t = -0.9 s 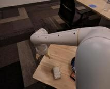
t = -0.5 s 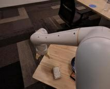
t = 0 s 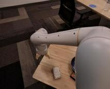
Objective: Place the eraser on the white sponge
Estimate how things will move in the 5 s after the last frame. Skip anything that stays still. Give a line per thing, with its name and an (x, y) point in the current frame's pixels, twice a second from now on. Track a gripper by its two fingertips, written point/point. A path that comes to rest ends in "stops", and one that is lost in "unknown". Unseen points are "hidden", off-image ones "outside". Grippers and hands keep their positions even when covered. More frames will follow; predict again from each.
robot's right gripper: (38, 58)/(49, 57) (38, 58)/(49, 57) (38, 58)/(49, 57) (38, 58)/(49, 57) (38, 58)/(49, 57) (43, 59)/(54, 58) (55, 66)/(66, 63) (61, 71)/(72, 66) (66, 73)/(76, 67) (71, 75)/(81, 69) (72, 76)/(81, 69)

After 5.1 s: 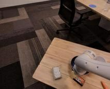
orange and black eraser: (78, 79) (78, 79) (78, 79) (78, 79) (77, 79) (74, 80) (70, 72) (61, 72) (57, 73) (56, 72) (56, 71)
robot's right gripper: (72, 76)/(81, 70) (75, 80)/(83, 72) (77, 82)/(84, 74) (76, 83)/(83, 75) (74, 82)/(79, 74) (73, 77)/(74, 76) (69, 69)/(70, 68) (60, 69)/(60, 68) (56, 71)/(56, 70) (55, 69)/(56, 68) (56, 69)/(56, 67)

